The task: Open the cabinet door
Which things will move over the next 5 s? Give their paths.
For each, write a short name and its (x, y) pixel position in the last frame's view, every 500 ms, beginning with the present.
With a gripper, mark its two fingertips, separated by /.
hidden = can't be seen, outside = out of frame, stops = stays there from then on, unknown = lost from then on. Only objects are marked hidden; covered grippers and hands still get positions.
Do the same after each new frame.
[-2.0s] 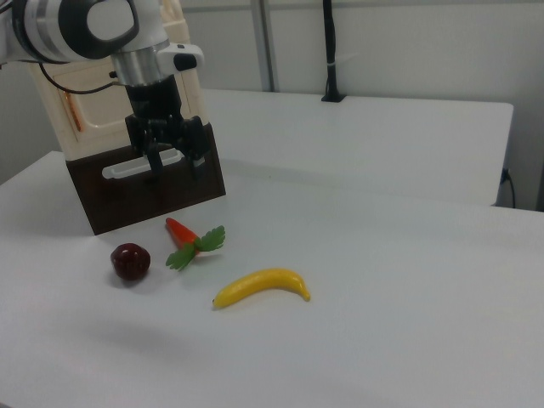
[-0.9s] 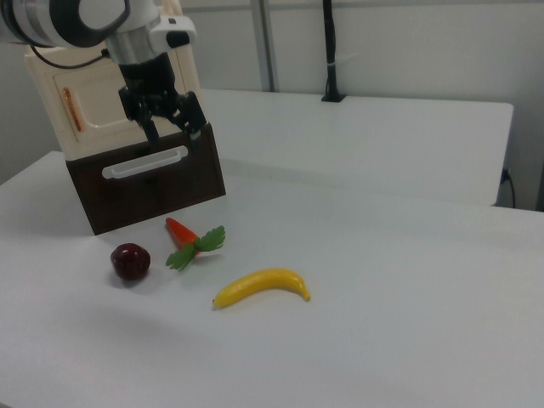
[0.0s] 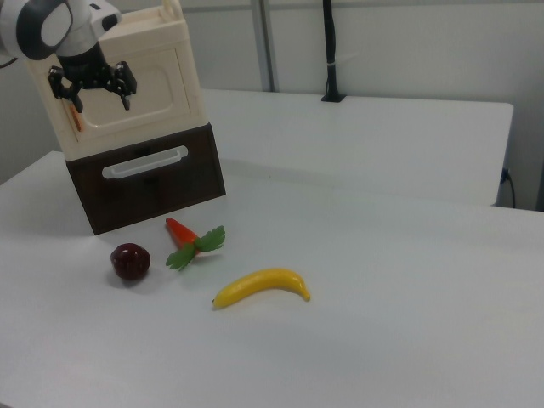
gripper: (127, 107)/(84, 111) (96, 97)/(55, 104) (87, 101)/(51, 109) (86, 103)/(59, 109) (80, 107)/(67, 110) (77, 108)/(70, 110) (76, 109)/(70, 110) (73, 118)/(67, 119) (84, 127)/(68, 129) (96, 100)/(53, 105) (84, 71)/(41, 77)

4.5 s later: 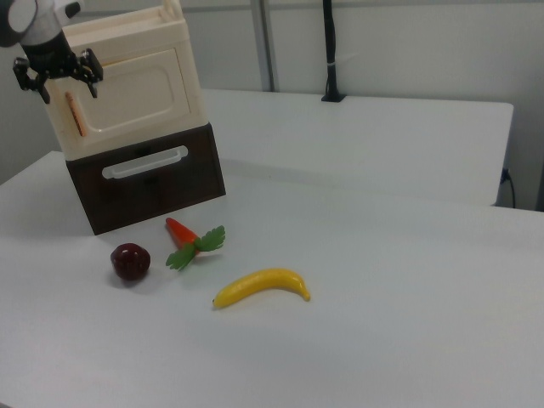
cream cabinet door with orange handle: (127, 97) (127, 97) (127, 98) (128, 99) (130, 100) (132, 101) (135, 102) (139, 103) (157, 105) (184, 107) (190, 105)
gripper: (95, 97)/(52, 102) (83, 69)/(39, 74) (66, 67)/(22, 73) (69, 78)/(25, 83) (77, 83)/(34, 88) (70, 76)/(25, 80) (67, 90)/(23, 89) (65, 107)/(22, 104) (77, 110)/(35, 106) (135, 120)/(97, 114) (158, 160)/(120, 155)

